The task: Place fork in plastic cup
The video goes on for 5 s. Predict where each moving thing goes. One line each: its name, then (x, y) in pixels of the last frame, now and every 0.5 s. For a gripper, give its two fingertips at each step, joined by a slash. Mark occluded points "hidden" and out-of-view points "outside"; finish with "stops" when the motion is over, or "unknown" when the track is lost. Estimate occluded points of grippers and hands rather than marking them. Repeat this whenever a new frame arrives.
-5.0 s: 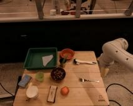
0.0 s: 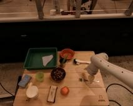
metal fork: (89, 80) (89, 80) (88, 79) (88, 78) (88, 77) (88, 76) (88, 75) (88, 74) (88, 73) (88, 72) (87, 71)
robot's right gripper: (89, 84)/(85, 71) (89, 84)/(84, 72) (89, 84)/(84, 72) (88, 85)/(83, 72) (87, 85)/(82, 73) (87, 85)/(82, 73) (86, 84)/(81, 73) (85, 82)/(82, 75) (84, 79)/(83, 78) (83, 78)/(83, 76) (81, 76)/(81, 75)

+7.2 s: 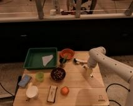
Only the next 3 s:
robot's right gripper: (88, 77)/(88, 65) (88, 77)/(89, 66) (87, 77)/(89, 66) (86, 78)/(88, 67) (86, 77)/(87, 70) (86, 74)/(86, 73) (87, 74)/(87, 73)

